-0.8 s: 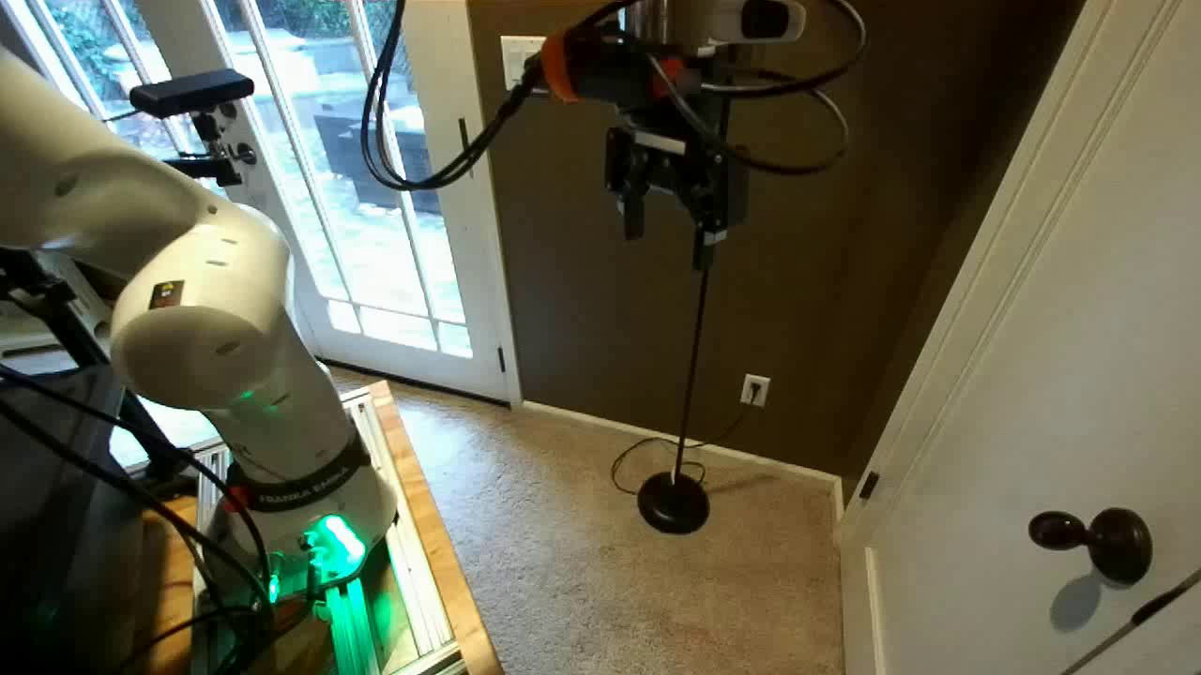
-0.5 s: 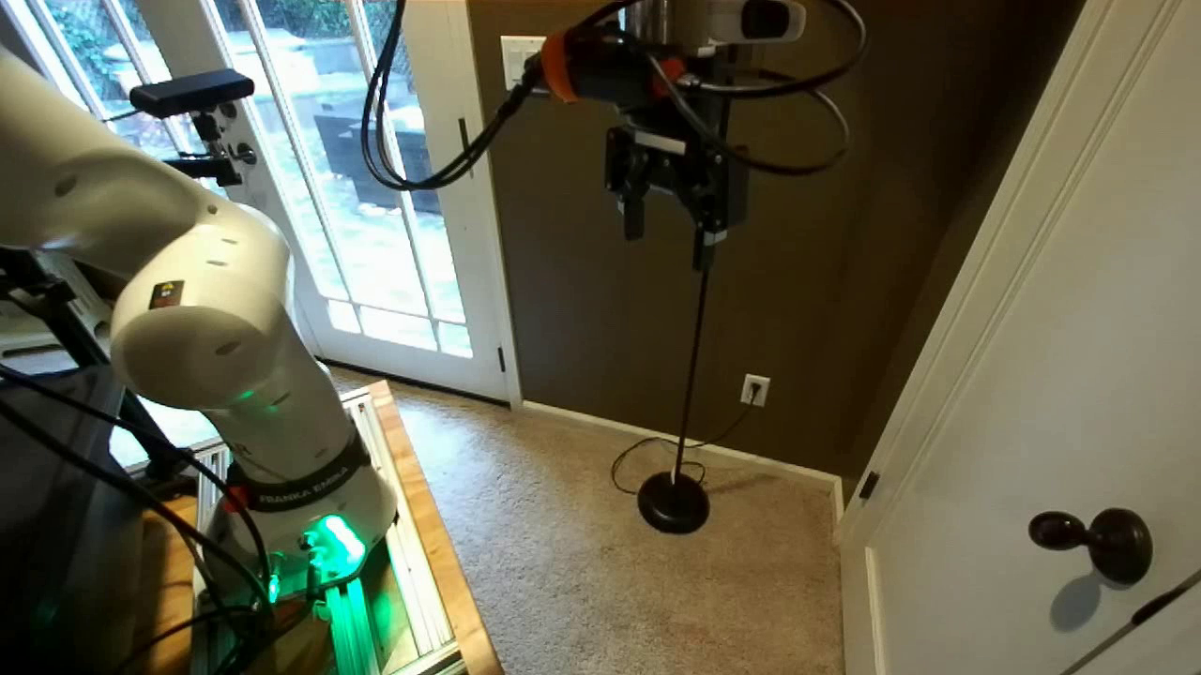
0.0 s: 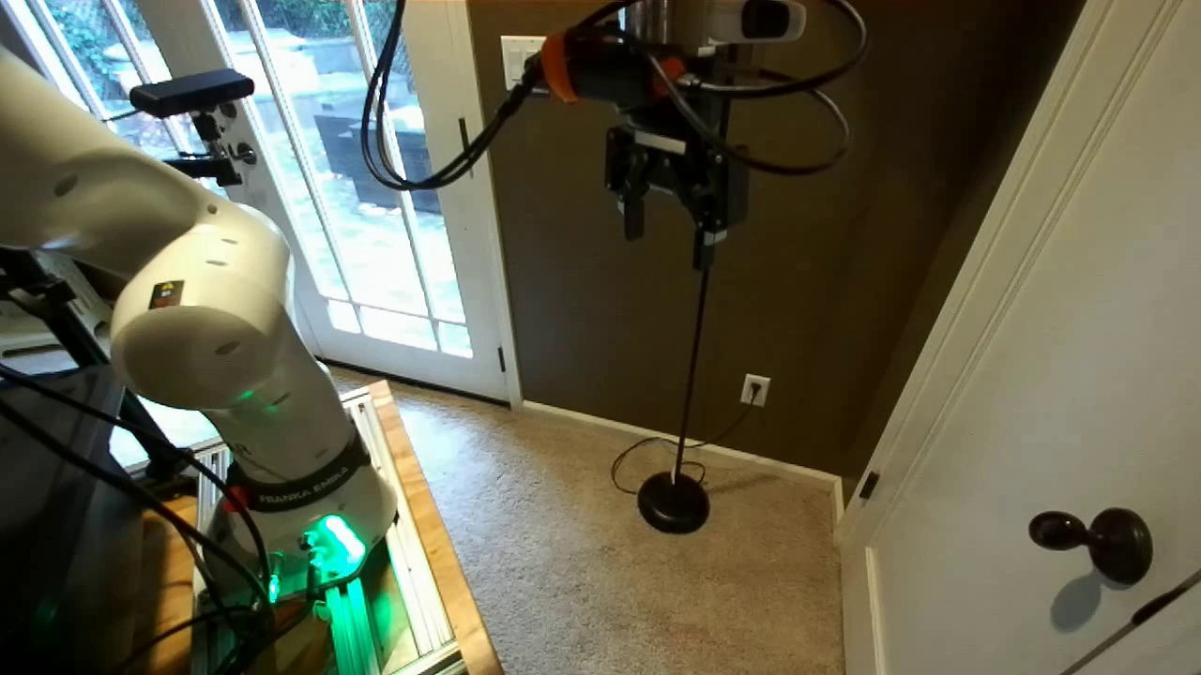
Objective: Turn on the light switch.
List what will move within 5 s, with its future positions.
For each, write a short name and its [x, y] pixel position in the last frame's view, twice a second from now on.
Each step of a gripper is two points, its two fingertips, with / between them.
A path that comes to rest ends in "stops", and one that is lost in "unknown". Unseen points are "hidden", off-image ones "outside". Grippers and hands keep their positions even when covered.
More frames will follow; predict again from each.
gripper: [698, 267]/[636, 240] [707, 284]/[650, 251] [796, 340]/[758, 300] [914, 377]/[904, 361] [1086, 437]/[1085, 436] [1081, 430]/[1080, 430] [1181, 464]/[1180, 464] outside outside outside outside

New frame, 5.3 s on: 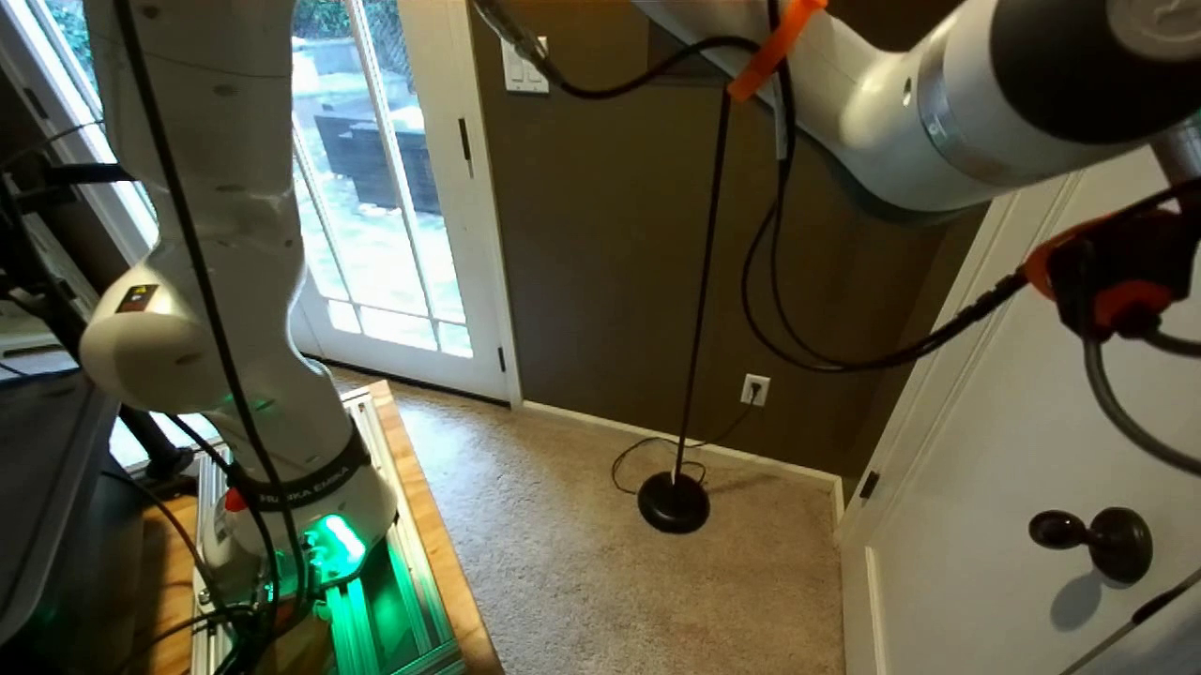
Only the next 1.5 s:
gripper: outside [1181, 384]/[1136, 353] [962, 280]/[899, 237] [852, 252]/[791, 212]

